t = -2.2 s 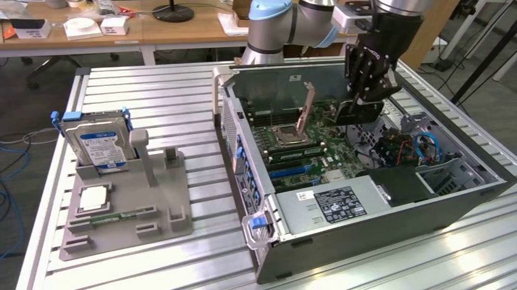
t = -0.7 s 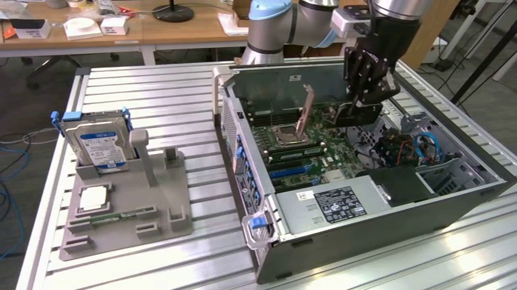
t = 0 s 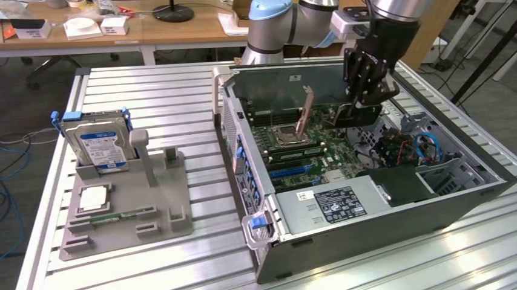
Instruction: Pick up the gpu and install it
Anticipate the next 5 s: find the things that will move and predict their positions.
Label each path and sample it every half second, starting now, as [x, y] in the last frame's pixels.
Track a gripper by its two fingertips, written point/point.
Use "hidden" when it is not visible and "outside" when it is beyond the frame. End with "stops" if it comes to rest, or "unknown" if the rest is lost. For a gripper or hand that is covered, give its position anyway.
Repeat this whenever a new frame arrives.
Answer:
gripper: [348, 109]/[352, 115] [348, 110]/[352, 116] [348, 110]/[352, 116] [347, 111]/[351, 117] [347, 112]/[351, 117] [347, 112]/[351, 118] [346, 113]/[350, 119] [345, 115]/[349, 120] [344, 116]/[348, 122] stops

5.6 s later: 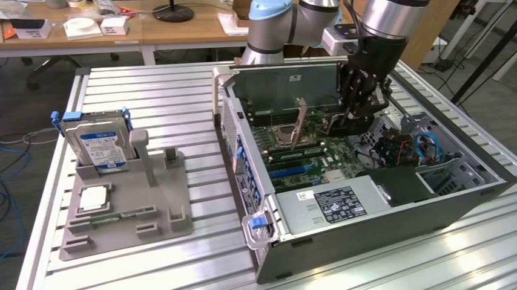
graphics card with metal bracket: [334, 126] [333, 127] [332, 128] [331, 129] [330, 130] [329, 131] stops
gripper: [341, 119]/[345, 125] [340, 120]/[344, 126] [339, 121]/[343, 127] [338, 122]/[342, 128] [337, 123]/[340, 129] [336, 124]/[340, 130] [336, 125]/[340, 130] stops

